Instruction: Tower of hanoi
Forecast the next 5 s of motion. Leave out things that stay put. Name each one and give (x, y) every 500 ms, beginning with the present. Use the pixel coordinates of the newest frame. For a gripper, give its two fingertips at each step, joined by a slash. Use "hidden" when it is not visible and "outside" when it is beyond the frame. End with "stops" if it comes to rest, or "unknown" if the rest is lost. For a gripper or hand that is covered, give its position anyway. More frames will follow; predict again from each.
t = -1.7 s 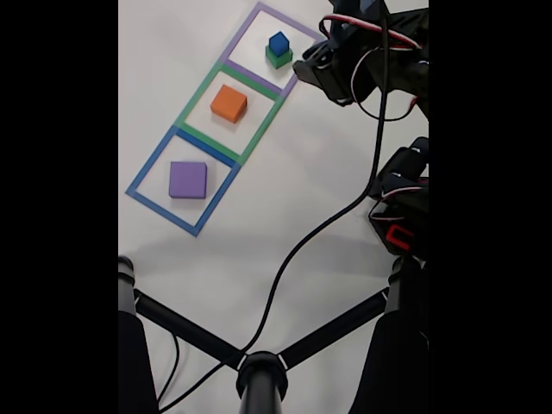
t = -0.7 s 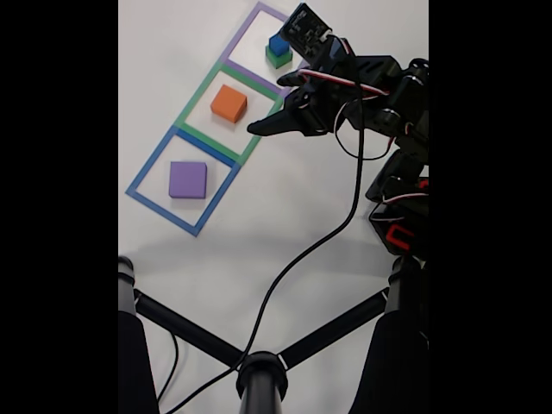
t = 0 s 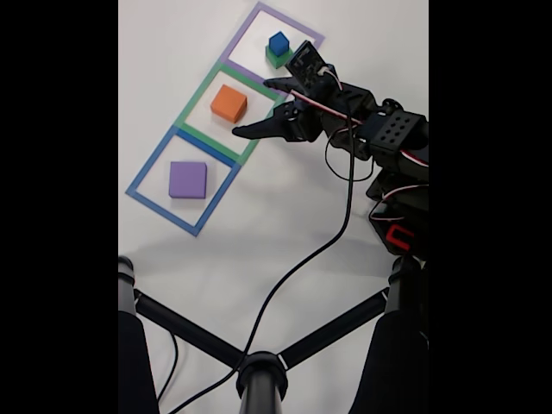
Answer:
orange cube: (229, 103) (229, 103) (229, 103) (229, 103) (229, 103) (229, 103) (229, 102) (228, 99) (226, 91) (226, 86) (243, 102)
black robot gripper: (232, 131)/(263, 83) (228, 128)/(260, 79) (224, 124)/(257, 76) (219, 126)/(250, 78) (213, 131)/(242, 84) (211, 130)/(238, 87) (213, 122)/(239, 88) (214, 114)/(239, 86) (213, 107)/(237, 77) (214, 103)/(237, 71) (233, 123)/(253, 82)

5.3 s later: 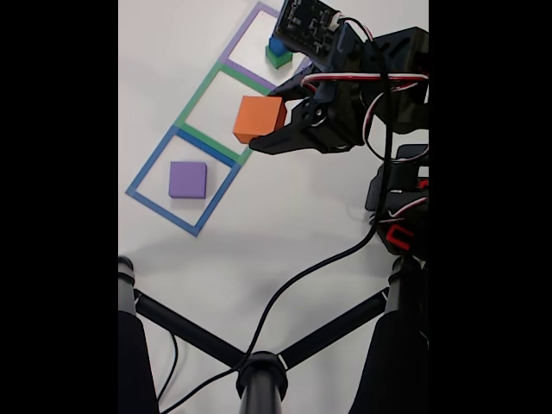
orange cube: (260, 120) (248, 136) (204, 151) (189, 159) (188, 167) (187, 176) stops
black robot gripper: (250, 144)/(267, 96) (241, 160)/(253, 110) (198, 172)/(209, 131) (182, 179)/(192, 141) (181, 187)/(190, 150) (180, 195)/(188, 160) (178, 196)/(186, 160) (177, 198)/(184, 160) (176, 203)/(182, 160) (165, 182)/(173, 144) (214, 128)/(219, 112)

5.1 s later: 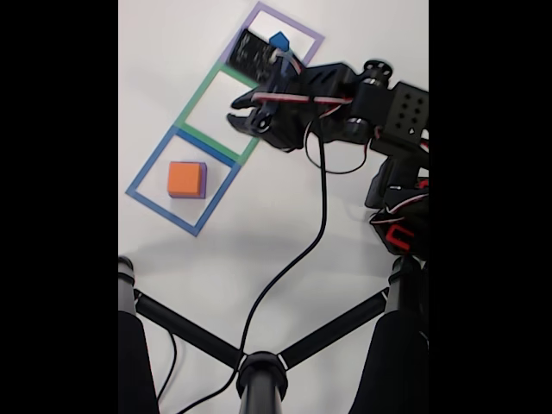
black robot gripper: (227, 116)/(231, 105) (299, 56)/(307, 47) (313, 44)/(332, 32) (292, 54)/(320, 37) (275, 62)/(308, 42) (270, 59)/(302, 40) (263, 53)/(294, 34) (260, 51)/(289, 34) (267, 50)/(289, 36) (272, 45)/(290, 34) (275, 46)/(294, 34)

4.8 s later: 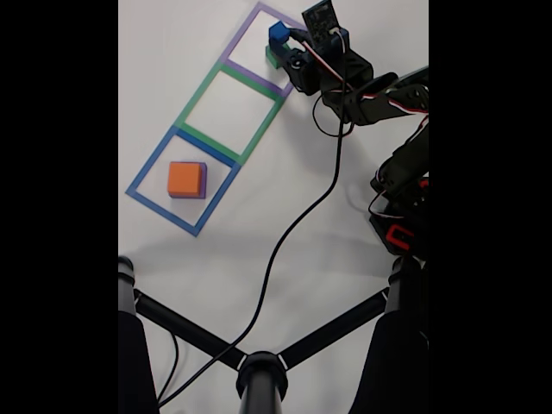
small blue cube: (279, 34) (291, 46) (304, 57) (302, 71) (265, 87) (247, 103) (242, 108) (237, 110) stops
black robot gripper: (270, 41)/(288, 30) (283, 55)/(302, 39) (295, 70)/(317, 48) (294, 84)/(315, 59) (259, 99)/(275, 76) (242, 113)/(256, 94) (236, 118)/(250, 101) (228, 121)/(243, 101) (222, 126)/(242, 96) (249, 102)/(266, 80) (303, 63)/(311, 54)

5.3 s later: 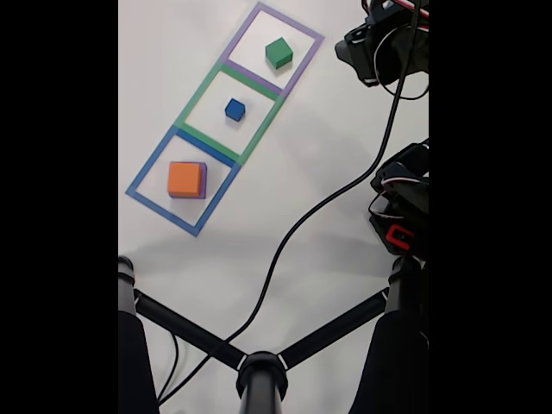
green cube: (279, 53) (279, 53) (279, 53) (279, 53) (279, 53) (279, 53) (279, 53) (280, 51) (283, 48) (282, 45) (283, 86)
black robot gripper: (336, 47)/(345, 37) (314, 63)/(336, 49) (292, 79)/(327, 60) (282, 80)/(317, 58) (271, 74)/(307, 52) (263, 68)/(298, 46) (261, 64)/(291, 45) (268, 59)/(292, 45) (271, 57)/(295, 43) (270, 57)/(297, 36) (273, 104)/(298, 70)

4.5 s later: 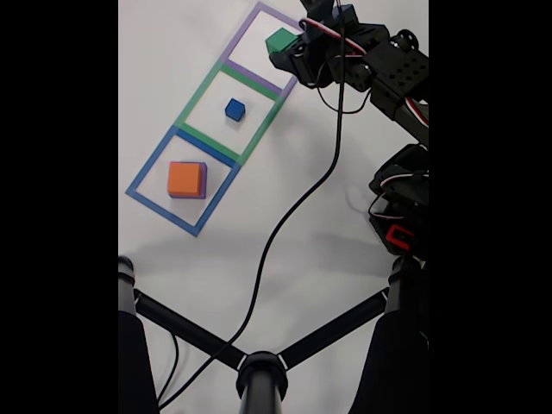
green cube: (282, 45) (283, 86) (275, 120) (233, 144) (216, 153) (200, 162) (184, 172) stops
black robot gripper: (270, 57)/(297, 36) (273, 104)/(298, 70) (267, 141)/(285, 100) (229, 161)/(240, 127) (212, 170)/(222, 137) (195, 179)/(204, 147) (179, 187)/(186, 157) (176, 189)/(183, 159) (169, 195)/(176, 156) (165, 191)/(171, 150) (167, 156)/(173, 132)

